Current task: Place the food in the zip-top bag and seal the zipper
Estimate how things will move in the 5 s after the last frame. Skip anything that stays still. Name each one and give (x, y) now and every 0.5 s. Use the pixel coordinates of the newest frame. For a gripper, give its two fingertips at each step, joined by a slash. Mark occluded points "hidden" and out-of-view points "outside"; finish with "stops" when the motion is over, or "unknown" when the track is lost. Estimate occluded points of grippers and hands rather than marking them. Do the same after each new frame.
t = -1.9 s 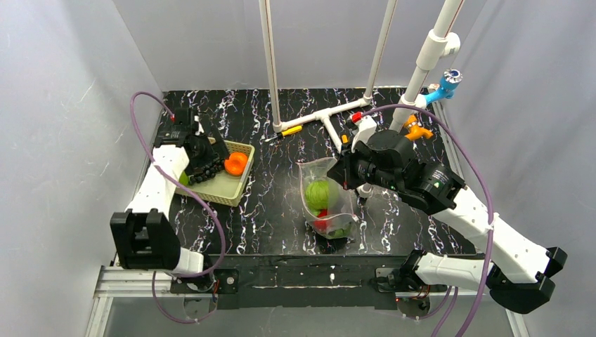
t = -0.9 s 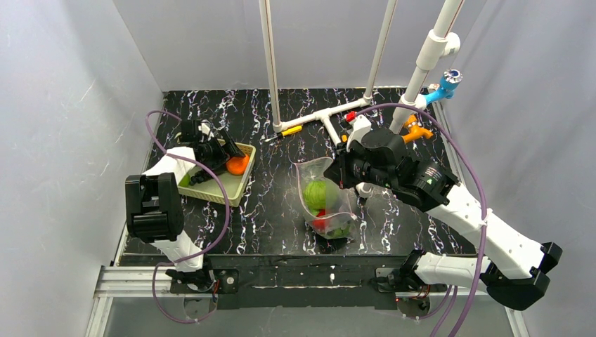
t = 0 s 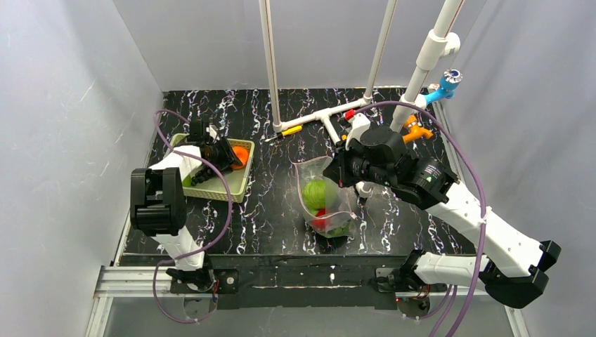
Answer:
clear zip-top bag: (324, 198) (324, 198) (320, 196) (317, 195) (315, 189) (316, 189) (315, 189) (314, 188) (314, 187) (322, 184) (327, 188)
orange fruit: (237, 157) (230, 149) (258, 161) (291, 178) (306, 185) (308, 186) (308, 188) (306, 200) (311, 205) (331, 198) (337, 200)
light green cabbage: (317, 194) (317, 194) (314, 193) (312, 193) (313, 183) (315, 182) (313, 182) (309, 185) (310, 185) (319, 178) (325, 180)
small red fruit: (319, 220) (319, 220) (316, 219) (313, 218) (311, 211) (313, 214) (311, 213) (311, 213) (311, 215) (327, 208) (329, 210)
dark green vegetable: (336, 229) (336, 229) (333, 228) (330, 227) (326, 219) (329, 221) (328, 220) (328, 219) (326, 220) (341, 212) (345, 215)
left gripper: (241, 162)/(228, 171) (234, 156)/(222, 165) (253, 161)/(256, 177) (281, 171)/(291, 193) (301, 172)/(304, 200) (305, 173)/(306, 200) (298, 169)/(302, 199) (287, 170)/(295, 200) (293, 183)/(300, 194) (297, 183)/(301, 189) (280, 173)/(286, 184)
right gripper: (322, 171)/(324, 174) (322, 171)/(324, 174) (319, 169)/(320, 172) (316, 168)/(318, 171) (315, 162)/(317, 165) (315, 161)/(317, 164) (315, 161)/(317, 164) (315, 161)/(317, 164) (323, 157)/(325, 161) (328, 159)/(330, 163) (329, 162)/(331, 165)

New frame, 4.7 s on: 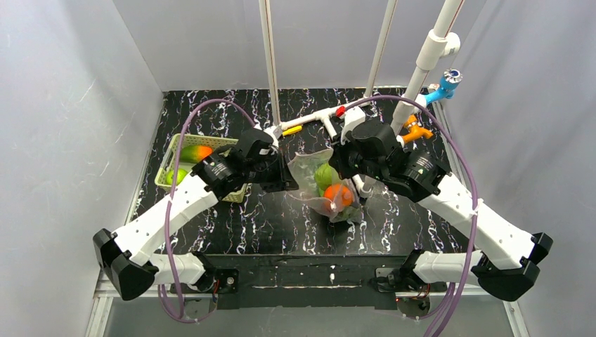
clear zip-top bag: (326, 185) (327, 190) (328, 194) (333, 194) (332, 193) (330, 191) (330, 191) (330, 191) (326, 188) (318, 185) (311, 188)
orange fruit: (338, 197) (336, 201) (333, 205) (338, 205) (337, 205) (337, 204) (336, 204) (336, 204) (333, 202) (324, 199) (316, 201)
green apple: (177, 177) hidden hidden (183, 178) (183, 178) (183, 177) (186, 176) (195, 166) (227, 153) (262, 153) (272, 162)
light green cabbage: (327, 177) (324, 182) (320, 187) (324, 187) (323, 187) (323, 186) (322, 187) (322, 187) (319, 185) (313, 182) (307, 184)
small red fruit: (331, 207) (328, 213) (326, 219) (330, 218) (329, 218) (329, 217) (329, 217) (329, 217) (325, 215) (317, 214) (310, 216)
dark green vegetable: (347, 212) (343, 218) (339, 224) (342, 222) (342, 223) (342, 222) (341, 222) (341, 222) (340, 219) (337, 217) (329, 220)
left gripper: (294, 182)/(298, 189) (268, 166)/(275, 180) (243, 149)/(253, 171) (216, 142)/(222, 160) (199, 150)/(193, 164) (198, 160)/(183, 170) (199, 163)/(181, 173) (207, 157)/(189, 169) (232, 144)/(228, 163) (256, 144)/(271, 166) (263, 153)/(280, 176)
right gripper: (329, 160)/(331, 164) (330, 163)/(331, 167) (330, 167)/(332, 169) (335, 166)/(337, 169) (335, 165)/(337, 167) (333, 163)/(335, 166) (333, 164)/(335, 166) (332, 164)/(334, 167) (326, 160)/(327, 163) (312, 155)/(314, 159) (303, 158)/(306, 162)

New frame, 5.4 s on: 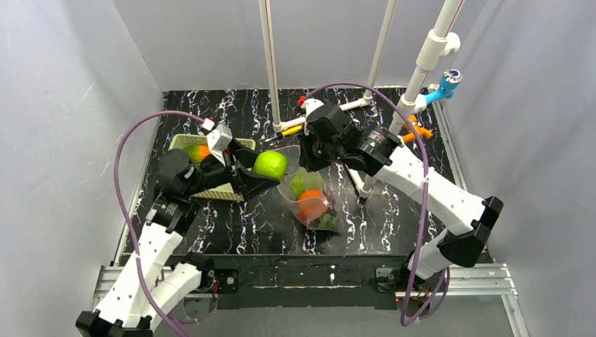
green apple: (270, 167) (275, 170) (279, 174) (284, 178) (288, 182) (293, 186) (296, 189) (298, 193) stops
left gripper: (261, 155)/(279, 182) (253, 151)/(270, 178) (246, 146)/(260, 173) (238, 142)/(251, 169) (230, 138)/(241, 165) (223, 133)/(232, 160) (222, 141)/(221, 163) (225, 157)/(209, 171) (224, 165)/(204, 173) (221, 164)/(207, 170) (220, 163)/(205, 167)
right gripper: (299, 161)/(302, 165) (301, 162)/(303, 165) (302, 162)/(305, 166) (304, 163)/(306, 166) (305, 163)/(308, 167) (307, 164)/(309, 167) (309, 165)/(311, 168) stops

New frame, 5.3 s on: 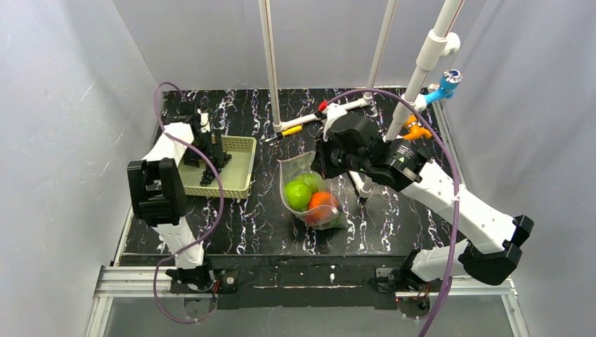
clear zip-top bag: (310, 191) (310, 191) (313, 192) (314, 192) (313, 190) (306, 189) (299, 191) (296, 193) (292, 199) stops
orange fruit: (322, 204) (322, 204) (324, 205) (325, 205) (325, 203) (317, 202) (310, 202) (308, 204) (304, 210) stops
green apple: (297, 194) (297, 194) (300, 195) (301, 195) (301, 193) (292, 190) (284, 191) (281, 196) (278, 201) stops
bunch of dark grapes: (215, 168) (215, 168) (219, 167) (226, 161) (239, 149) (263, 155) (273, 174) (276, 185) (284, 183) (287, 182) (286, 202)
light green cabbage: (307, 186) (307, 186) (310, 187) (311, 187) (311, 186) (304, 183) (297, 185) (293, 189) (289, 193) stops
small red fruit: (314, 215) (314, 215) (316, 216) (317, 217) (316, 215) (309, 213) (303, 213) (300, 215) (296, 222) stops
dark green vegetable: (331, 221) (331, 221) (331, 221) (332, 221) (332, 220) (327, 219) (322, 220) (319, 221) (313, 226) stops
left gripper: (221, 163)/(204, 166) (221, 165)/(206, 170) (222, 163)/(211, 168) (228, 156)/(220, 164) (240, 144)/(238, 156) (262, 154)/(263, 166) (271, 168)/(270, 183) (273, 177)/(269, 191) (281, 175)/(278, 188) (278, 162)/(285, 190) (258, 166)/(272, 186)
right gripper: (311, 165)/(314, 168) (311, 165)/(314, 168) (314, 167)/(316, 171) (315, 166)/(317, 170) (312, 165)/(315, 168) (302, 161)/(305, 164) (292, 163)/(294, 166) (286, 169)/(289, 172) (290, 172)/(294, 175) stops

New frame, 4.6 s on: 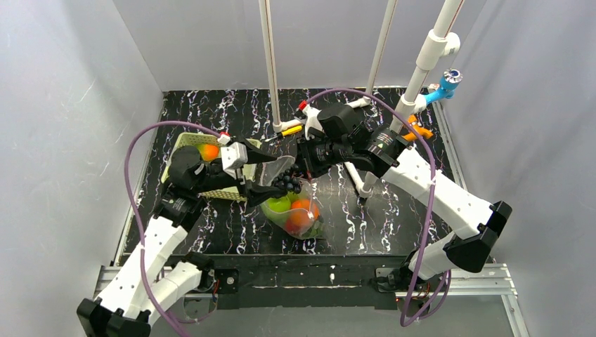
clear zip-top bag: (292, 199) (292, 199) (292, 199) (295, 199) (293, 193) (284, 189) (277, 185) (278, 187) (282, 192) (286, 196) (288, 202)
orange fruit: (304, 211) (307, 209) (307, 209) (309, 207) (307, 202) (298, 195) (290, 189) (290, 188) (293, 190) (295, 192) (295, 195)
green apple: (278, 202) (278, 206) (278, 206) (280, 205) (279, 199) (272, 188) (265, 181) (265, 182) (269, 185) (271, 189) (271, 197)
bunch of dark grapes: (288, 182) (285, 209) (285, 210) (288, 211) (288, 203) (284, 197) (281, 194) (282, 195) (285, 199) (288, 201) (293, 203)
light green cabbage: (289, 195) (287, 194) (287, 194) (289, 193) (286, 188) (279, 181) (272, 177) (271, 179) (274, 182) (276, 185) (278, 191)
small red fruit: (295, 223) (298, 224) (298, 224) (303, 223) (301, 219) (287, 214) (278, 210) (281, 212) (286, 216) (290, 218) (291, 219)
dark green vegetable: (312, 228) (316, 226) (316, 226) (318, 224) (316, 219) (293, 215) (275, 212) (276, 212) (279, 215) stops
left gripper: (277, 158)/(286, 192) (252, 169)/(267, 184) (251, 178)/(265, 188) (263, 185)/(274, 192) (263, 180)/(269, 184) (261, 166)/(264, 169) (259, 157)/(261, 161) (268, 159)/(268, 171) (287, 161)/(283, 188) (302, 166)/(296, 196) (301, 179)/(300, 189)
right gripper: (292, 172)/(295, 176) (292, 176)/(294, 179) (292, 176)/(294, 179) (292, 175)/(295, 177) (289, 167)/(292, 170) (301, 181)/(297, 192) (309, 190)/(304, 202) (307, 187)/(305, 192) stops

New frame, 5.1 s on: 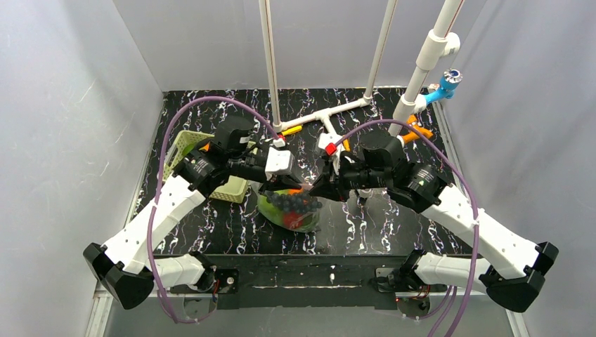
clear zip-top bag: (289, 203) (290, 206) (290, 205) (290, 212) (297, 218) (303, 208) (302, 209) (301, 208) (300, 206) (301, 207) (310, 212)
orange fruit: (295, 195) (295, 198) (295, 197) (302, 199) (305, 194) (313, 188) (310, 193) (311, 196) (312, 198) (311, 198) (319, 200)
green apple: (271, 198) (272, 202) (273, 204) (285, 217) (296, 225) (289, 206) (285, 199) (287, 201) (290, 203) (290, 210) (303, 217)
bunch of dark grapes: (294, 203) (294, 206) (296, 206) (303, 217) (313, 221) (309, 208) (307, 209) (309, 211) (311, 214) (311, 209) (323, 206)
light green cabbage: (278, 193) (278, 196) (278, 198) (277, 208) (279, 216) hidden hidden hidden (288, 207) (288, 206) (296, 211)
small red fruit: (292, 220) (294, 223) (295, 221) hidden hidden (310, 225) (306, 227) (310, 227) (315, 227) (317, 224) (329, 227)
dark green vegetable: (280, 217) (281, 219) (280, 218) (276, 219) (277, 222) (295, 226) (300, 232) (300, 230) (300, 229) (301, 227) (306, 236)
left gripper: (301, 182)/(301, 187) (298, 188)/(300, 193) (299, 187)/(300, 193) (314, 190)/(314, 203) (322, 185)/(321, 207) (309, 173)/(310, 197) (335, 172)/(333, 193) (334, 176)/(331, 191) (332, 181)/(330, 189) (323, 182)/(321, 187) (299, 193)/(298, 198)
right gripper: (310, 190)/(309, 194) (321, 187)/(315, 201) (321, 195)/(320, 198) (324, 195)/(323, 198) (328, 190)/(328, 194) (329, 188)/(329, 191) (330, 189)/(330, 193) (329, 189)/(329, 193) (327, 190)/(327, 193) (332, 186)/(332, 189) (345, 179)/(346, 182)

